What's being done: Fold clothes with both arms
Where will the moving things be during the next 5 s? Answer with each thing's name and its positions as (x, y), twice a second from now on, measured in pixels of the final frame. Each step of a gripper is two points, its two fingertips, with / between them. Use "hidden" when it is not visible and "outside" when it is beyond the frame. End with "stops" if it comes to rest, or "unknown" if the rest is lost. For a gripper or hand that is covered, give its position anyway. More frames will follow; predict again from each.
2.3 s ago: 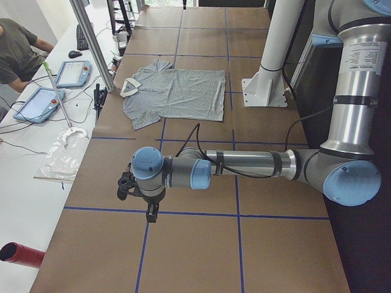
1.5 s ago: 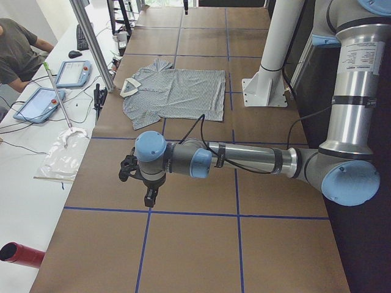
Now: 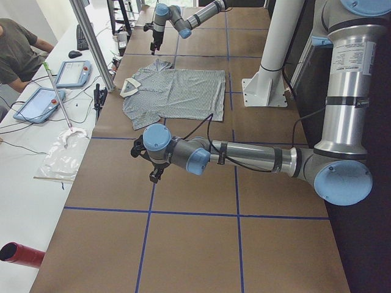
robot's left gripper: (159, 178)/(169, 160) (159, 177)/(169, 159) (159, 176)/(169, 158) (159, 176)/(169, 158) (160, 175)/(170, 158) (159, 174)/(170, 157) (159, 172)/(170, 155) (160, 172)/(170, 155) (156, 171)/(167, 154) (143, 144)/(149, 128) (139, 129)/(142, 117)
robot's right gripper: (154, 57)/(159, 53) (155, 61)/(160, 57) (155, 63)/(160, 59) (156, 63)/(158, 60) (158, 61)/(158, 61) (157, 68)/(157, 68) (150, 74)/(150, 74) (148, 77)/(148, 76) (145, 79)/(149, 74) (148, 69)/(154, 64) (164, 54)/(169, 50)

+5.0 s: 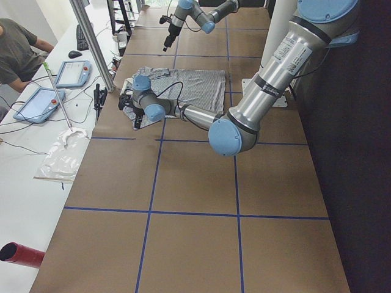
robot's left gripper: (139, 129)/(142, 117) (134, 128)/(136, 119) (133, 130)/(135, 123) (133, 132)/(135, 125) (135, 130)/(136, 126) (137, 115)/(137, 115) (148, 101)/(148, 101) (145, 102)/(145, 102) (145, 100)/(146, 95) (161, 99)/(163, 89) (172, 101)/(173, 90)
robot's right gripper: (164, 54)/(169, 50) (170, 51)/(174, 47) (171, 52)/(175, 48) (171, 52)/(175, 48) (171, 52)/(175, 48) (171, 52)/(175, 48) (171, 52)/(175, 48) (172, 53)/(176, 49) (175, 56)/(179, 52) (195, 65)/(200, 61) (216, 73)/(221, 70)

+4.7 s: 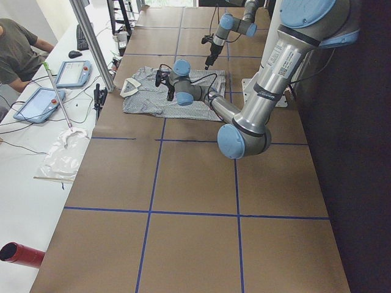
striped polo shirt: (175, 93) (175, 93) (175, 93) (175, 93) (175, 93) (176, 93) (176, 93) (176, 92) (177, 91) (185, 88) (183, 88)
robot's left gripper: (168, 99)/(170, 88) (171, 101)/(172, 90) (170, 101)/(172, 89) (170, 101)/(171, 89) (183, 103)/(183, 90) (212, 118)/(210, 107) (221, 122)/(219, 115) (220, 117)/(220, 116) (222, 109)/(222, 109) (235, 98)/(235, 97) (224, 92)/(224, 91)
robot's right gripper: (206, 71)/(211, 67) (220, 74)/(225, 70) (221, 74)/(226, 71) (223, 73)/(223, 73) (224, 69)/(224, 69) (225, 69)/(225, 69) (225, 69)/(225, 68) (225, 69)/(225, 68) (225, 67)/(225, 67) (230, 58)/(230, 58) (216, 55)/(216, 55)

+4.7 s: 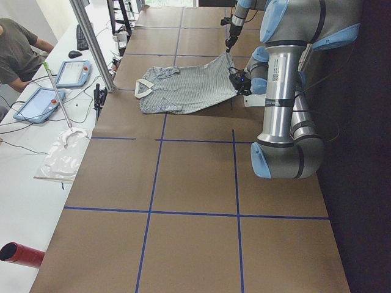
striped polo shirt: (188, 87) (180, 89) (174, 90) (170, 90) (166, 90) stops
robot's left gripper: (237, 95)/(237, 94) (207, 93)/(207, 93) (164, 99)/(164, 99) (147, 108)/(147, 108) (144, 109)/(144, 109) (144, 109)/(144, 106) (147, 105)/(147, 100) stops
robot's right gripper: (228, 54)/(228, 54) (203, 58)/(203, 58) (171, 57)/(172, 57) (156, 60)/(156, 60) (152, 63)/(153, 63) (151, 64)/(153, 63) (159, 60)/(163, 58) (165, 60)/(169, 58) (185, 67)/(189, 64) (187, 70)/(191, 67) (187, 69)/(189, 68)

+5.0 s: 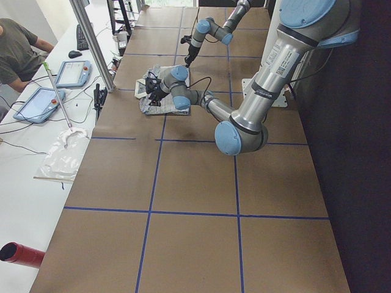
striped polo shirt: (166, 90) (181, 85) (197, 80) (209, 77) (209, 77) (209, 77) (209, 77) (207, 79) (205, 81) (194, 89) (184, 95)
robot's left gripper: (150, 105)/(150, 100) (150, 105)/(150, 100) (151, 102)/(151, 97) (167, 96)/(166, 90) (196, 94)/(195, 89) (205, 103)/(203, 97) (207, 106)/(205, 100) (206, 104)/(206, 104) (198, 102)/(198, 102) (166, 101)/(166, 101) (144, 104)/(144, 103)
robot's right gripper: (187, 69)/(189, 68) (193, 65)/(193, 65) (230, 57)/(230, 57) (242, 57)/(244, 55) (216, 48)/(223, 46) (205, 47)/(213, 46) (204, 48)/(212, 46) (204, 48)/(212, 46) (204, 48)/(211, 46) (201, 47)/(208, 45) (197, 48)/(204, 47)

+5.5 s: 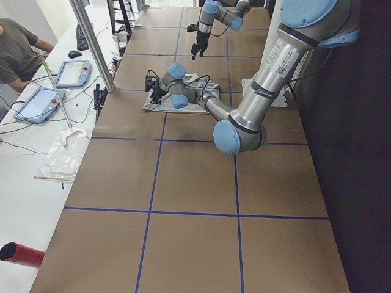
robot's left gripper: (152, 104)/(152, 98) (156, 104)/(156, 99) (157, 105)/(157, 100) (158, 106)/(158, 100) (159, 106)/(158, 100) (159, 105)/(159, 99) (160, 103)/(159, 97) (162, 104)/(162, 98) stops
robot's right gripper: (194, 61)/(201, 58) (204, 74)/(206, 67) (213, 85)/(211, 76) (216, 90)/(214, 80) (216, 83)/(213, 72) (215, 69)/(211, 60) (209, 74)/(205, 65) (206, 81)/(203, 72) (207, 84)/(204, 75) stops

